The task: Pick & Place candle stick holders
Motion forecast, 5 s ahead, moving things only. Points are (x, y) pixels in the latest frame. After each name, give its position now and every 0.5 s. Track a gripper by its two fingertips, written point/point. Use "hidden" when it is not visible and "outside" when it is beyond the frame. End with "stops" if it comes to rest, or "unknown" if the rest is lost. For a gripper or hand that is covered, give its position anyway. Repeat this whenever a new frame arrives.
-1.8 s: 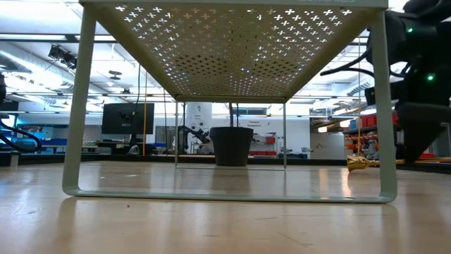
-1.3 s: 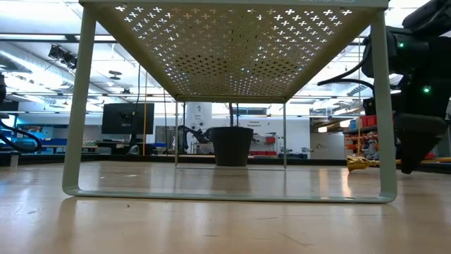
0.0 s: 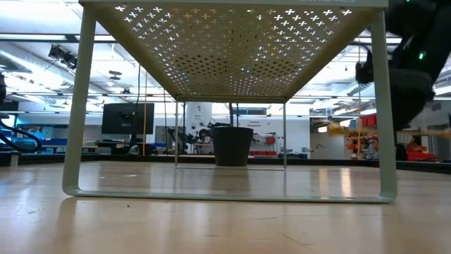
gold candlestick holder: (396, 131) (395, 73) (427, 11) hidden hidden hidden hidden hidden hidden hidden hidden
robot's right gripper: (385, 138)/(385, 138) (370, 76)/(370, 76) outside outside outside outside outside outside outside outside outside

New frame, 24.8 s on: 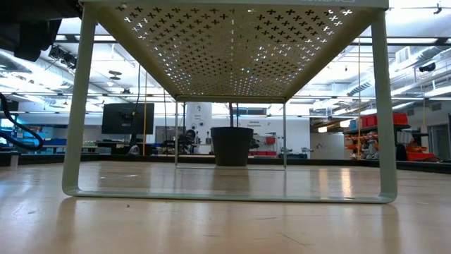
robot's left gripper: outside outside outside outside outside outside outside (226, 0)/outside (223, 1)/outside outside outside

